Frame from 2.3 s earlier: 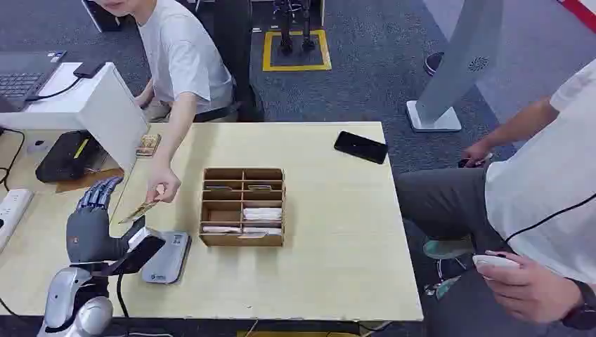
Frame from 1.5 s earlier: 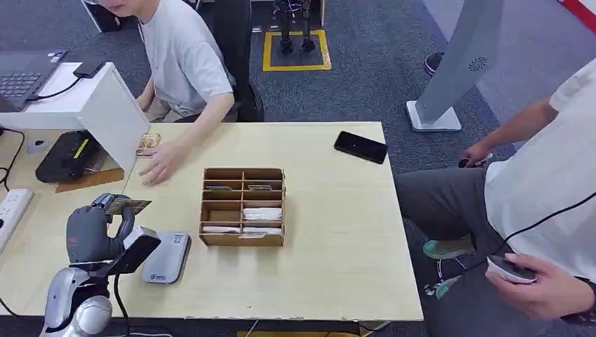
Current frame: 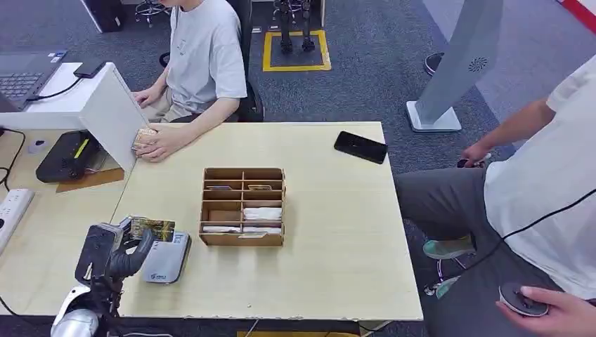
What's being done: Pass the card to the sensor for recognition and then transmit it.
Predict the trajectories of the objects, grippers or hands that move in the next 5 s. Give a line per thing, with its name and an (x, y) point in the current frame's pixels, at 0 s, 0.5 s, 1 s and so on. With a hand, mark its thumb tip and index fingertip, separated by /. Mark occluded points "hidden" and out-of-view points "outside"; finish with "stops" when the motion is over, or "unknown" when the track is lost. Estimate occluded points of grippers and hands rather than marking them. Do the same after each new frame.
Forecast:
gold and black card: (153, 229) (147, 237) (144, 243) (143, 245) (144, 250) (146, 258) (147, 264) (148, 267) (148, 269) (147, 269) (144, 256)
white and gray handheld controller: (523, 301) (516, 310) (508, 316) (501, 318) (499, 321) (492, 320) (489, 320) (490, 322) (492, 322) (512, 308) (540, 295)
left robot hand: (149, 232)/(133, 222) (144, 238)/(129, 229) (141, 243)/(126, 234) (141, 247)/(126, 236) (142, 251)/(128, 241) (143, 259)/(130, 249) (145, 265)/(133, 256) (145, 268)/(134, 259) (145, 269)/(135, 260) (145, 270)/(134, 261) (141, 257)/(126, 250)
card giver's right hand (image side): (139, 139)/(135, 153) (140, 139)/(136, 154) (141, 140)/(135, 157) (139, 142)/(133, 159) (136, 136)/(130, 155) (136, 136)/(129, 155) (138, 139)/(133, 158) (137, 143)/(138, 161) (134, 148)/(138, 164) stops
operator's right hand (image side): (521, 290)/(496, 304) (513, 300)/(491, 314) (504, 306)/(485, 321) (496, 309)/(480, 325) (493, 313)/(479, 330) (486, 311)/(472, 327) (484, 312)/(470, 328) (484, 313)/(472, 329) (486, 313)/(474, 329) (512, 299)/(488, 312) (539, 281)/(510, 291)

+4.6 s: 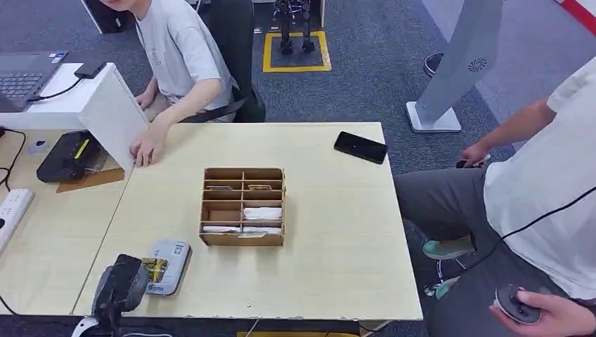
gold and black card: (147, 269) (143, 252) (106, 204) (78, 168) (80, 168) (82, 167) (83, 166) (86, 165) stops
white and gray handheld controller: (517, 304) (546, 292) (508, 273) (478, 264) (493, 269) (508, 274) (520, 278) (519, 279) (514, 281) (498, 284) (492, 282)
left robot hand: (144, 270)/(134, 261) (141, 253)/(124, 248) (104, 207)/(84, 203) (77, 172)/(53, 166) (80, 171)/(55, 164) (82, 169)/(56, 163) (84, 167)/(58, 162) (87, 166)/(60, 161) (88, 166)/(61, 160) (87, 165)/(60, 160) (84, 165)/(52, 156)
card giver's right hand (image side): (131, 149)/(137, 166) (133, 147)/(138, 163) (134, 134)/(139, 142) (111, 131)/(118, 141) (108, 138)/(113, 147) (106, 145)/(108, 154) (105, 151)/(105, 159) stops
operator's right hand (image side): (518, 295)/(491, 308) (545, 277)/(515, 287) (499, 255)/(481, 276) (469, 249)/(452, 270) (485, 252)/(466, 275) (501, 255)/(480, 279) (514, 258)/(492, 283) (512, 260)/(491, 285) (507, 263)/(487, 287) (488, 269)/(473, 290) (482, 269)/(467, 288)

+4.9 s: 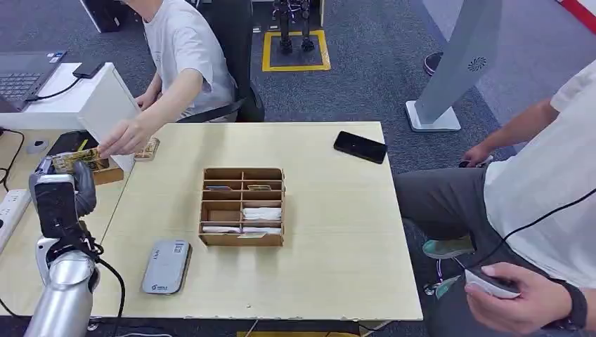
gold and black card: (79, 161) (131, 186) (173, 207) (172, 197) (159, 169) (144, 151) stops
white and gray handheld controller: (492, 282) (492, 282) (492, 282) (511, 258) (545, 203) (553, 171) (552, 174) (552, 175) (538, 188) (510, 204) (500, 211)
left robot hand: (80, 164)/(54, 158) (98, 169)/(46, 149) (112, 173)/(40, 142) (113, 173)/(41, 142) (115, 173)/(43, 142) (116, 173)/(44, 142) (116, 173)/(44, 142) (194, 245)/(173, 190) (217, 274)/(214, 214) (211, 269)/(213, 214) (201, 267)/(206, 216)
card giver's right hand (image side): (99, 149)/(101, 155) (117, 159)/(122, 164) (141, 175)/(147, 182) (167, 187)/(169, 202) (158, 160)/(157, 175) (142, 146)/(147, 159) (144, 146)/(143, 162) (145, 143)/(139, 161) stops
operator's right hand (image side): (482, 269)/(467, 288) (482, 267)/(467, 291) (482, 265)/(467, 293) (505, 241)/(484, 261) (546, 190)/(520, 193) (551, 163)/(533, 160) (550, 166)/(532, 165) (550, 167)/(531, 166) (535, 179)/(515, 176) (509, 196)/(490, 196) (497, 205)/(478, 205)

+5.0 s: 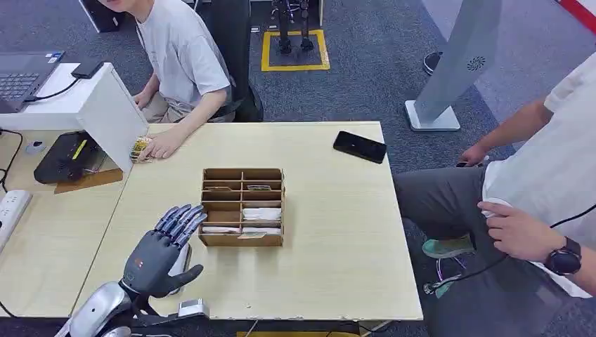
gold and black card: (218, 234) (218, 234) (218, 234) (218, 234) (218, 234) (215, 240) (214, 247) stops
white and gray handheld controller: (500, 211) (488, 211) (477, 211) (465, 210) (465, 211) (462, 213) (464, 216) (467, 215) (471, 213) stops
left robot hand: (201, 267)/(206, 216) (202, 269)/(207, 218) (203, 272)/(208, 220) (204, 274)/(209, 222) (213, 266)/(213, 213) (215, 266)/(215, 214) (216, 266)/(216, 214) (215, 268)/(215, 216) stops
card giver's right hand (image side): (146, 142)/(138, 160) (147, 142)/(138, 160) (147, 142)/(138, 160) (147, 142)/(139, 159) (193, 168)/(201, 174) (210, 182)/(216, 189) stops
operator's right hand (image side): (497, 205)/(478, 205) (486, 205)/(467, 205) (476, 205)/(456, 205) (465, 205)/(445, 206) (464, 206)/(444, 207) (462, 208)/(442, 209) (464, 210)/(444, 211) (468, 209)/(448, 210) (472, 209)/(452, 209) (476, 208)/(456, 208) (475, 205)/(456, 205)

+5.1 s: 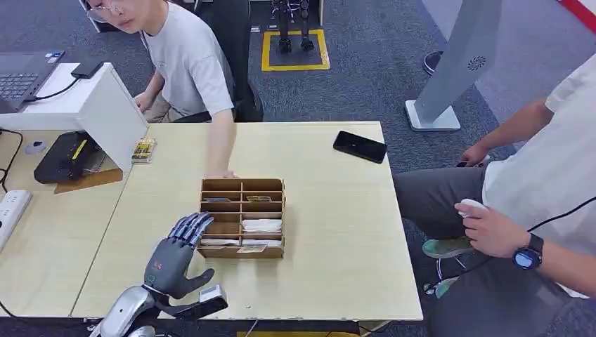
gold and black card: (214, 247) (214, 247) (214, 248) (214, 248) (215, 253) (217, 256) (176, 218) (126, 170) (105, 157) stops
brown compartment organizer: (241, 219) (241, 219) (241, 220) (241, 220) (240, 226) (240, 232) stops
white and gray handheld controller: (473, 210) (473, 211) (475, 212) (476, 213) (483, 209) (569, 179) (576, 187) (557, 208) (548, 212) (552, 223) (556, 230)
left robot hand: (212, 271)/(213, 219) (214, 271)/(214, 219) (214, 271)/(214, 219) (210, 261)/(215, 237) (208, 258)/(212, 248) (208, 259)/(211, 251) (171, 221)/(169, 212) (123, 173)/(118, 164) (108, 161)/(102, 151) stops
card giver's right hand (image side): (207, 183)/(217, 190) (207, 185)/(215, 192) (207, 186)/(215, 193) (207, 187)/(215, 194) (205, 192)/(214, 199) (203, 195)/(213, 202) (197, 188)/(209, 193) (189, 178)/(203, 181) (129, 152)/(128, 162) (118, 147)/(114, 158) (118, 147)/(115, 158)
operator's right hand (image side): (475, 206)/(455, 206) (475, 207)/(455, 207) (477, 208)/(459, 210) (478, 209)/(460, 210) (490, 204)/(466, 206) (573, 169)/(555, 176) (566, 181)/(555, 192) (533, 207)/(527, 222) (526, 213)/(522, 226) (532, 223)/(524, 235) (538, 230)/(526, 240)

